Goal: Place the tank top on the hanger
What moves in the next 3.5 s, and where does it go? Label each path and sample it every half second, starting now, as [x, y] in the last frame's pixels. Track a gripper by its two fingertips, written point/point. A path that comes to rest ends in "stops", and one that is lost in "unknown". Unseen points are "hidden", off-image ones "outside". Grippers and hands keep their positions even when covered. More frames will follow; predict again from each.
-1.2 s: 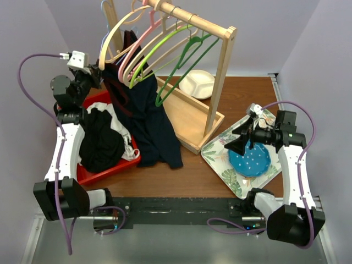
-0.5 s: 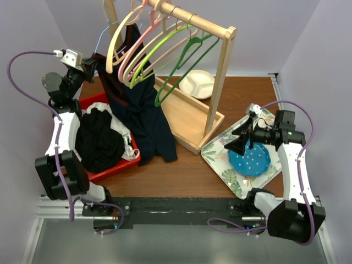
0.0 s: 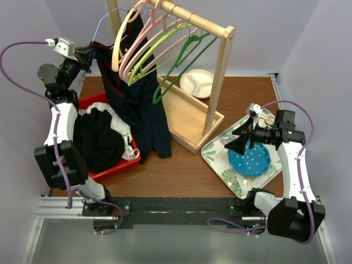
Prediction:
navy tank top with maroon trim: [135, 95] [133, 81] stops
light blue wire hanger: [113, 26] [108, 13] [118, 16] [116, 19] [111, 24] stops
robot's left gripper: [94, 46]/[95, 46] [90, 35]/[91, 35] [101, 35]/[101, 35] [98, 39]/[101, 40] [71, 43]/[93, 43] [76, 85]/[95, 80] [108, 104]/[128, 111] [115, 115]/[134, 126]
robot's right gripper: [225, 145]/[232, 133] [225, 145]/[232, 133] [225, 145]/[232, 132] [225, 145]/[232, 132] [225, 145]/[233, 132] [230, 140]/[241, 128] [262, 101]/[288, 96] [276, 100]/[305, 102]

